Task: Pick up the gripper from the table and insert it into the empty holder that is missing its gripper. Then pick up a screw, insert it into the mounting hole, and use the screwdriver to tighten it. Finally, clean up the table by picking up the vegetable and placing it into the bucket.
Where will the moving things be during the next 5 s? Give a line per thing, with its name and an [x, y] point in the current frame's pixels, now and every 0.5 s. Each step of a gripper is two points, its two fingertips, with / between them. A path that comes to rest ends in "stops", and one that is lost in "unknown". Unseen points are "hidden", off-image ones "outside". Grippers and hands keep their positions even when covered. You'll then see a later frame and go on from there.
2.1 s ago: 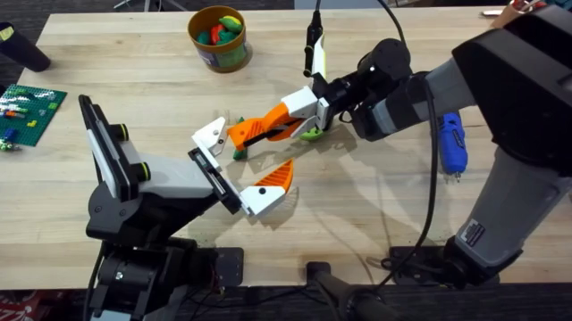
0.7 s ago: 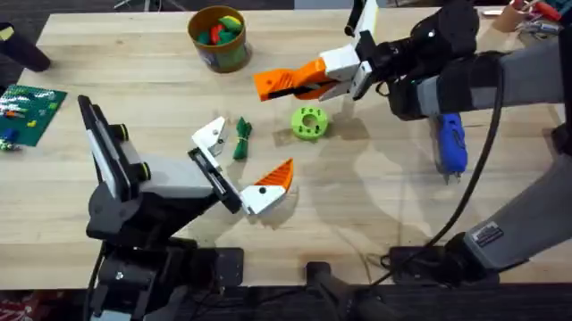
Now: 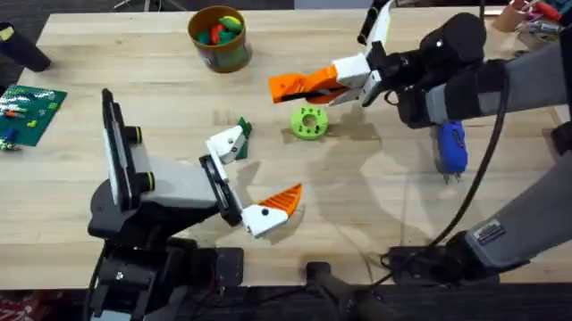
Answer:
orange ribbed gripper finger: [291, 87] [292, 91] [289, 113] [286, 135] [282, 147] [279, 152] [270, 160] [264, 156] [261, 154] [259, 153] [256, 152]
left gripper: [241, 127]/[301, 184] [249, 130]/[304, 198] stops
right gripper: [303, 86]/[307, 97] [305, 89]/[308, 101] [303, 111]/[306, 122] [300, 134]/[304, 142] [297, 146]/[300, 154] [294, 149]/[298, 158] [286, 157]/[290, 167] [281, 153]/[285, 163] [277, 151]/[281, 161] [274, 151]/[278, 161] [270, 149]/[273, 159]

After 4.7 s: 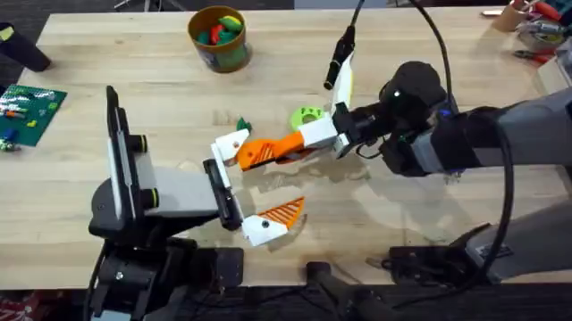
orange ribbed gripper finger: [257, 152] [255, 152] [249, 148] [248, 146] [246, 144] [245, 143] [245, 143] [246, 143] [249, 146] stops
left gripper: [248, 129]/[303, 196] [248, 129]/[303, 196] [247, 128]/[303, 196] [245, 127]/[302, 193] [243, 126]/[302, 191] [241, 126]/[301, 189] [241, 126]/[301, 189] [243, 126]/[302, 190] [259, 134]/[303, 194] [280, 145]/[304, 197] [281, 145]/[304, 197]
right gripper: [273, 150]/[276, 160] [268, 149]/[272, 159] [261, 146]/[265, 156] [258, 143]/[262, 153] [254, 141]/[259, 151] [252, 139]/[257, 149] [252, 139]/[257, 149] [251, 139]/[257, 149] [248, 138]/[256, 153] [251, 129]/[262, 151] [282, 85]/[291, 110]

